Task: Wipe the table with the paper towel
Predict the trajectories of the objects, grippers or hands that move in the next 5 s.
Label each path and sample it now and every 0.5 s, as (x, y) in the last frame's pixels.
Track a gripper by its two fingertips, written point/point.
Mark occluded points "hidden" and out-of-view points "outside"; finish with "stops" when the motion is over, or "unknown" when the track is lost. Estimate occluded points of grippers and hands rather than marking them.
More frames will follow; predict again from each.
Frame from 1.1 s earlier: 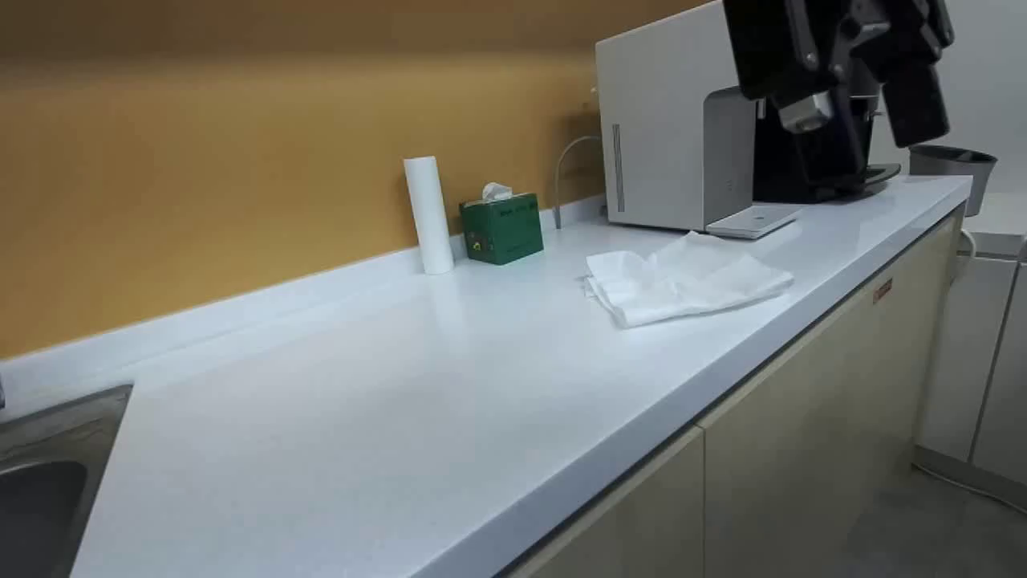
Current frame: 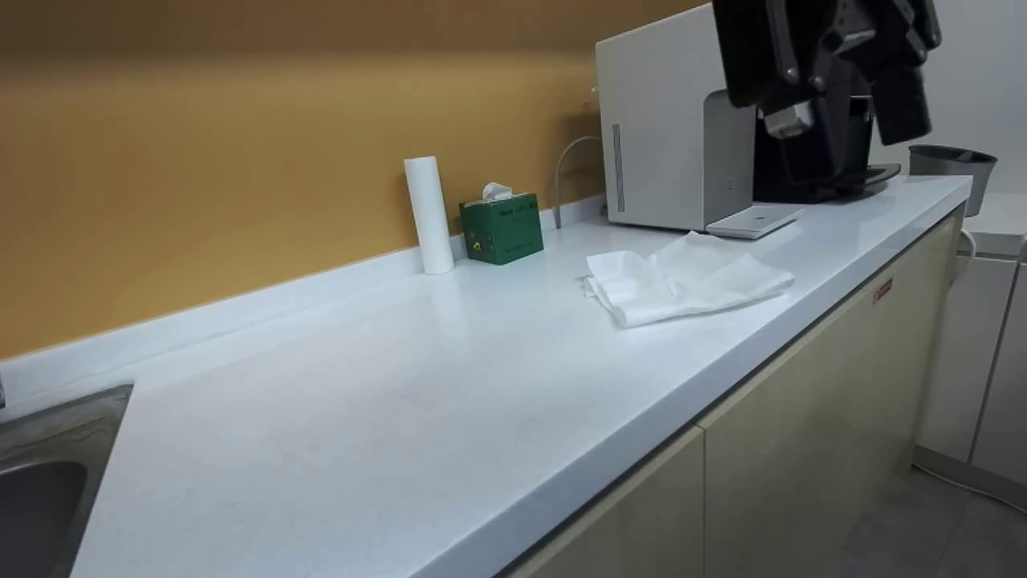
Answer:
white paper towel: (687, 281) (687, 281) (687, 281) (687, 281) (687, 281) (688, 280) (703, 277) (734, 271) (765, 265) (682, 300) (613, 338)
gripper: (901, 143)/(817, 181) (846, 132)/(763, 162) (798, 175)/(720, 188) (756, 223)/(688, 236) (730, 255)/(668, 272) (718, 280)/(677, 292) (703, 289)/(693, 291) (734, 282)/(733, 282) (765, 280)/(763, 280) (675, 316)/(673, 316) (606, 366)/(604, 367)

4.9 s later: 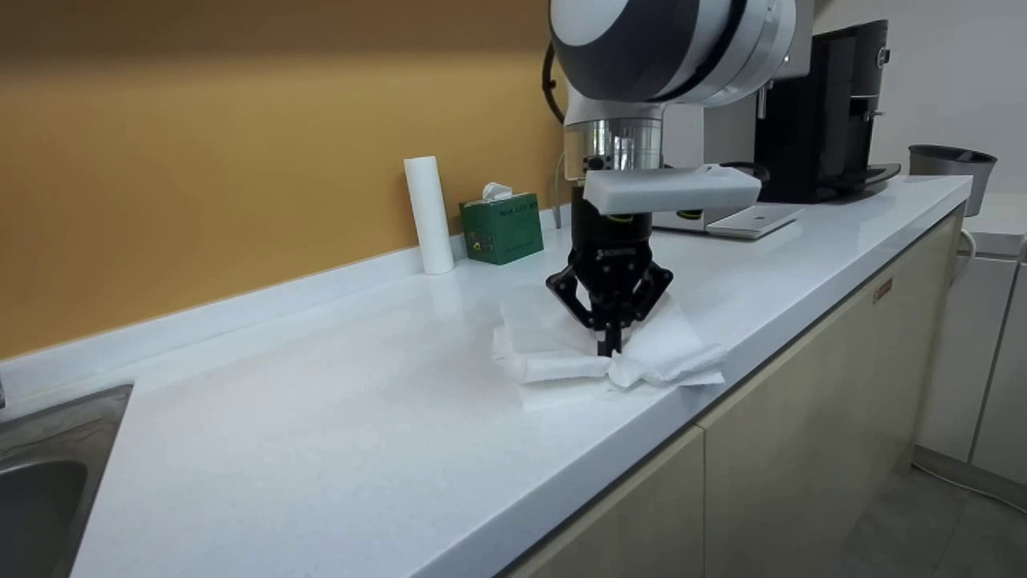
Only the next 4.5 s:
white paper towel: (605, 342) (638, 326) (695, 281) (635, 280) (575, 279) (583, 297) (602, 318) (641, 306) (682, 289) (716, 275)
gripper: (609, 362)/(608, 362) (639, 344)/(637, 345) (693, 298)/(692, 298) (652, 284)/(650, 285) (581, 293)/(580, 294) (540, 323)/(538, 323) (601, 340)/(599, 341) (696, 313)/(694, 314) (728, 293)/(727, 293) (719, 284)/(698, 288)

